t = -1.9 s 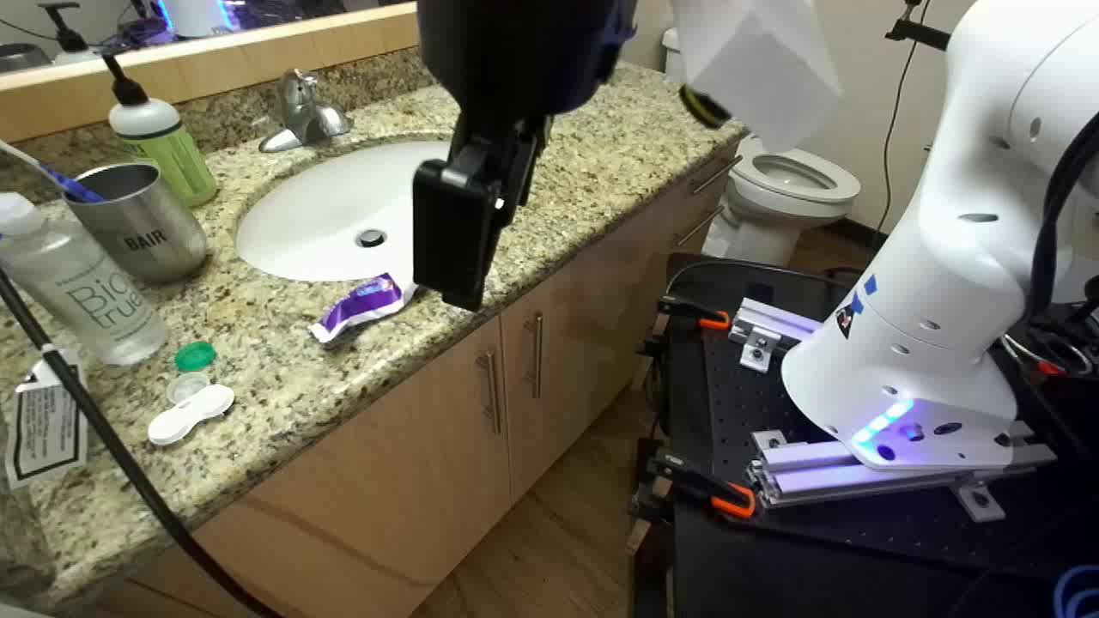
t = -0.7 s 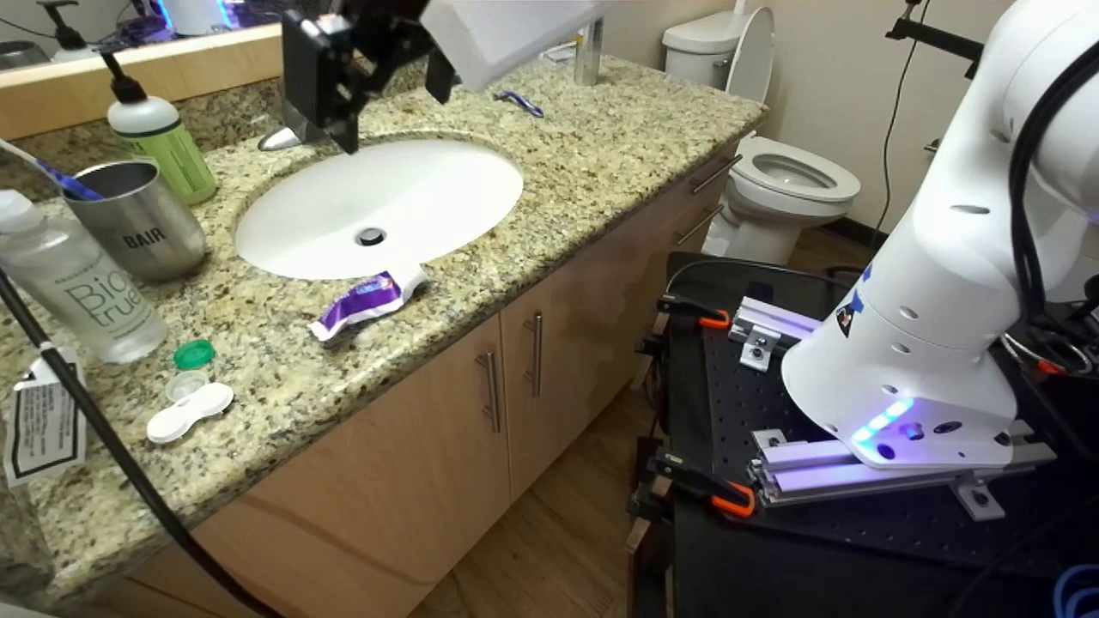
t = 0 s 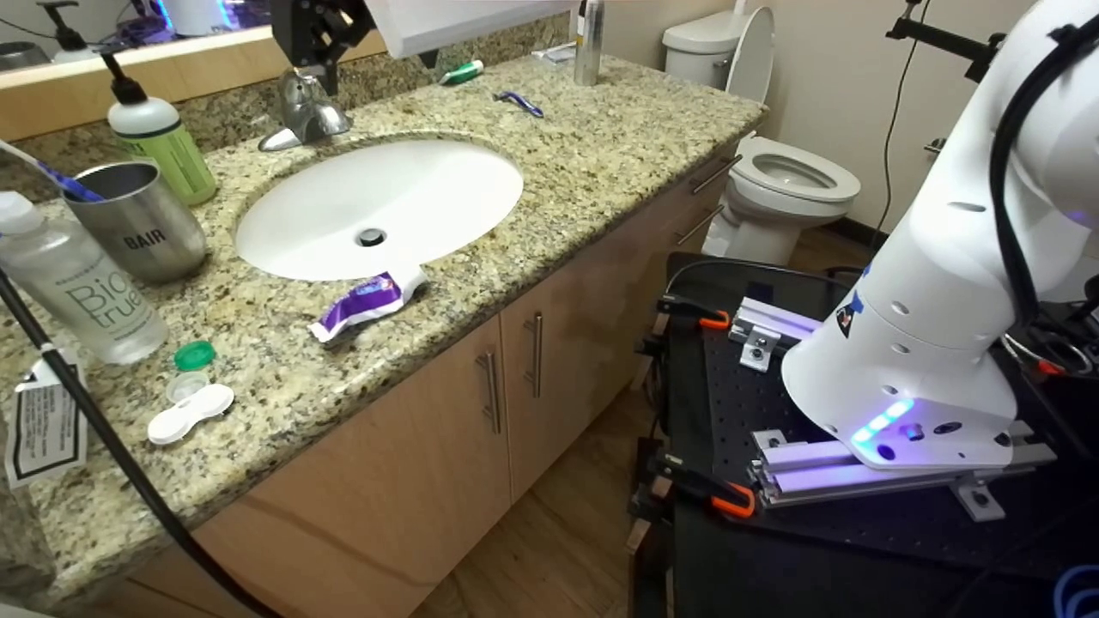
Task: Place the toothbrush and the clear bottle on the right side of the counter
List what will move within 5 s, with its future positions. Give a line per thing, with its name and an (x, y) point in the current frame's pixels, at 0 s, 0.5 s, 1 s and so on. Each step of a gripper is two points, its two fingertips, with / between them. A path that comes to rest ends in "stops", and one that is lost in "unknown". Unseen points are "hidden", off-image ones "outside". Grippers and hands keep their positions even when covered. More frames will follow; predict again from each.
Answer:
gripper: (416, 57)/(327, 81) (392, 42)/(302, 37) (329, 85)/(226, 76) (314, 73)/(208, 63) (192, 22)/(61, 5) (156, 46)/(19, 27) (198, 87)/(116, 111) (184, 81)/(106, 110) (75, 87)/outside (95, 134)/(11, 178) (18, 107)/outside

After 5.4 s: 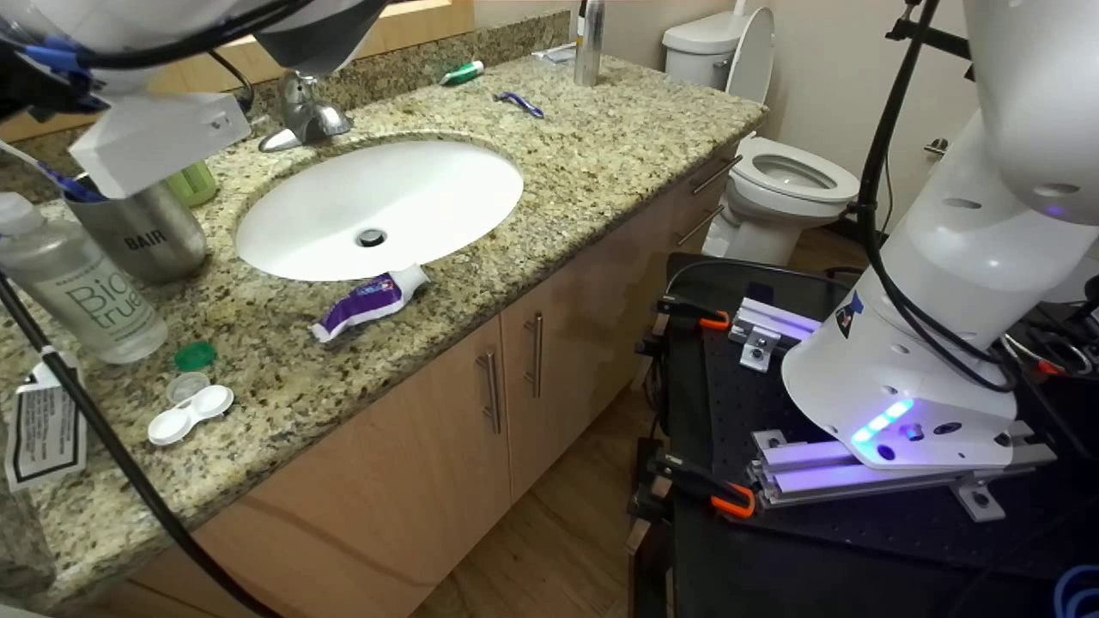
blue toothbrush: (69, 185) (65, 182) (45, 179) hidden hidden (503, 34) (539, 71) (574, 113) (573, 123) stops
steel cup: (137, 223) (130, 229) (110, 245) stops
gripper: (25, 112)/outside (13, 125)/outside outside outside outside outside (572, 28)/(565, 25) (597, 86)/(591, 82) (607, 111)/(601, 104) (573, 76)/(558, 42) outside

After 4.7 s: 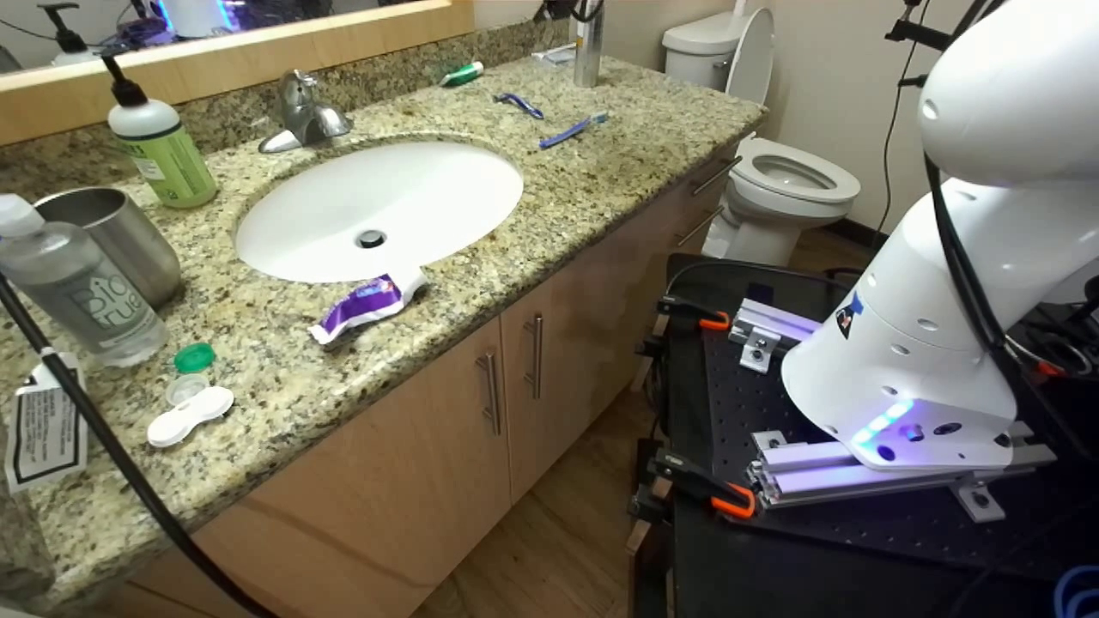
gripper: (536, 16)/outside outside outside outside (243, 26)/outside (67, 122)/outside (111, 199)/outside (132, 245)/(21, 159) (148, 234)/(87, 155) (158, 223)/(109, 149) (168, 249)/(131, 182)

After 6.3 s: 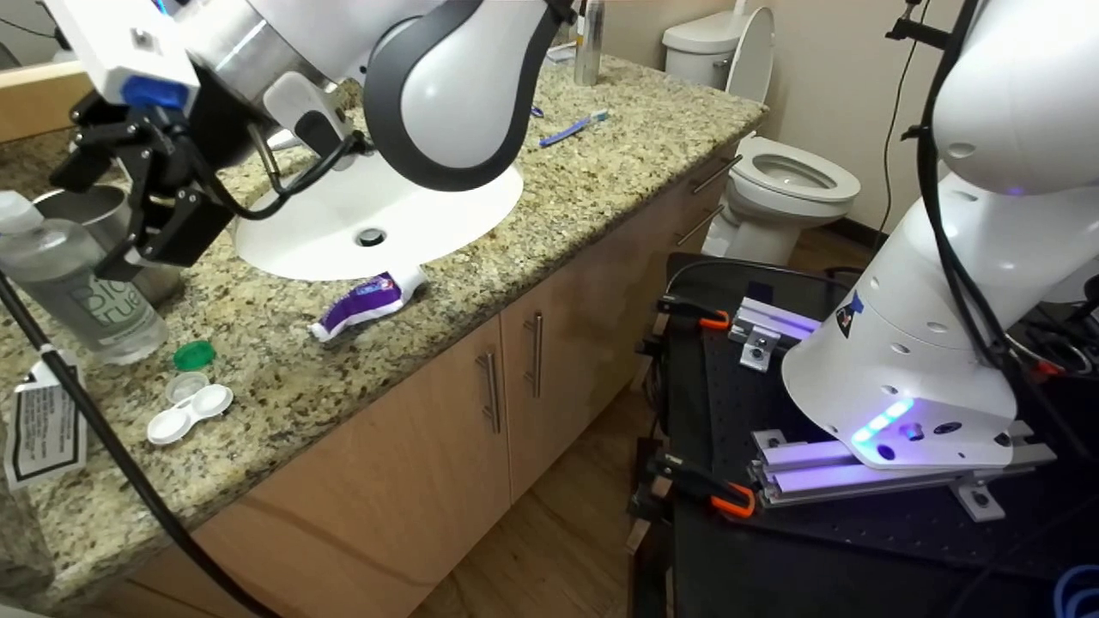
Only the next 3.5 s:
clear Biotrue bottle: (79, 285) (79, 285) (79, 285) (76, 281) (72, 280) (87, 302) (162, 180) (213, 93)
gripper: (106, 266)/(60, 182) (63, 263)/(27, 178) (53, 261)/(18, 176) (52, 275)/(24, 213) (46, 263)/(20, 210) (60, 286)/(21, 233) (125, 142)/(89, 87) (236, 32)/outside

